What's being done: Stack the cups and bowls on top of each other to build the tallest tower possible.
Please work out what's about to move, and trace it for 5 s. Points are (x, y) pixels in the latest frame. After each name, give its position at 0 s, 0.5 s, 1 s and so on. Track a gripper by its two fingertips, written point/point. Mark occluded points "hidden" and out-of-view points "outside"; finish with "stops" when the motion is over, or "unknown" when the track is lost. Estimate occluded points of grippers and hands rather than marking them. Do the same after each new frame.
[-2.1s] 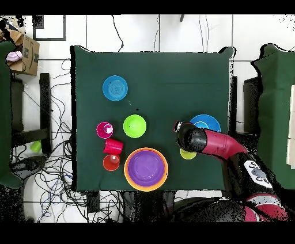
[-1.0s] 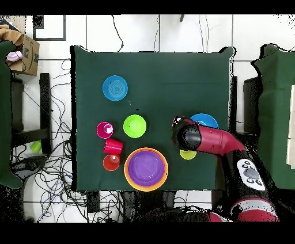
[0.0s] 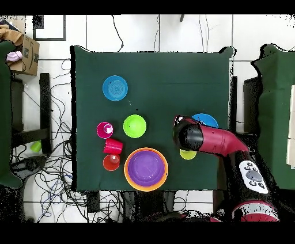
large blue bowl: (203, 129) (203, 129) (203, 129) (201, 128) (203, 128) (203, 128) (207, 130) (210, 134) (192, 141) (169, 149) (168, 154)
gripper: (184, 118)/(192, 120) (183, 119)/(191, 122) (181, 122)/(189, 124) (183, 125)/(185, 126) (187, 124)/(187, 124) (187, 124)/(187, 125) (192, 123)/(192, 123) (196, 127)/(196, 127) (173, 132)/(173, 132) (151, 140)/(151, 140) (155, 143)/(155, 143)

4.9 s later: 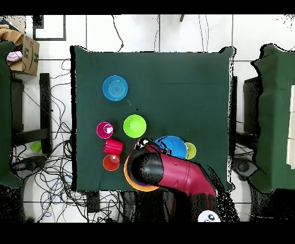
large blue bowl: (170, 153) (162, 155) (155, 156) (161, 160) (167, 164) (161, 164) (154, 164) (152, 166) (150, 167) (148, 168) (148, 168)
gripper: (155, 143)/(155, 143) (146, 144)/(146, 144) (137, 145)/(137, 145) (149, 148)/(149, 148) (155, 153)/(155, 153) (148, 154)/(148, 154) (140, 153)/(140, 153) (139, 155)/(139, 155) (137, 154)/(144, 160) (137, 154)/(144, 159) (142, 146)/(150, 152)

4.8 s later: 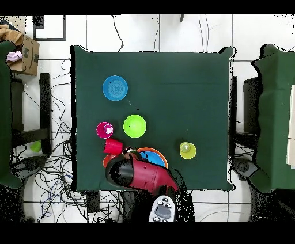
gripper: (138, 151)/(145, 157) (150, 138)/(157, 145) (162, 120)/(169, 127) (158, 106)/(165, 112) (150, 91)/(157, 97) (145, 79)/(151, 87) (129, 76)/(134, 84) (115, 78)/(121, 86) (122, 77)/(127, 85) (130, 79)/(134, 87) (132, 86)/(137, 94)

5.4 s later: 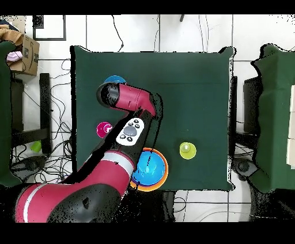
small translucent blue bowl: (115, 88) (112, 87) (108, 84) stops
gripper: (133, 91)/(138, 98) (128, 93)/(133, 100) (119, 89)/(123, 97) (116, 86)/(121, 94) (121, 79)/(126, 88) (132, 77)/(137, 84) (125, 81)/(129, 89) (118, 82)/(122, 90) (117, 80)/(121, 88) (117, 80)/(121, 88) (114, 84)/(118, 91)

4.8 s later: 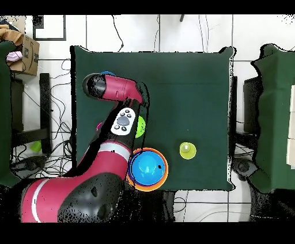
small translucent blue bowl: (107, 84) (106, 83) (106, 83) (106, 76) (108, 74) (110, 81) (116, 87) (141, 98) (156, 122) (144, 141) (149, 157)
gripper: (116, 82)/(120, 89) (113, 83)/(118, 90) (116, 83)/(119, 89) (115, 82)/(115, 82) (115, 81)/(115, 81) (119, 89)/(119, 89) (124, 98)/(124, 98) (156, 115)/(156, 115) (169, 138)/(169, 138) (153, 154)/(153, 154) (158, 168)/(158, 168)

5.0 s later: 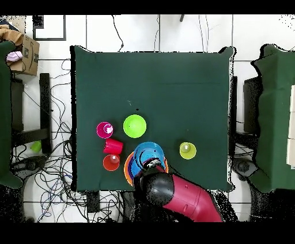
small translucent blue bowl: (149, 157) (153, 160) (147, 160) (146, 163) (143, 168) (142, 175) (143, 181) (146, 183) (150, 176) stops
gripper: (158, 168)/(158, 168) (162, 171)/(162, 171) (156, 170)/(156, 170) (155, 172)/(155, 172) (153, 177)/(153, 177) (152, 183)/(152, 183) (152, 190)/(152, 190) (154, 191)/(156, 193) (152, 188)/(159, 195) (153, 186)/(159, 193) (153, 185)/(159, 192)

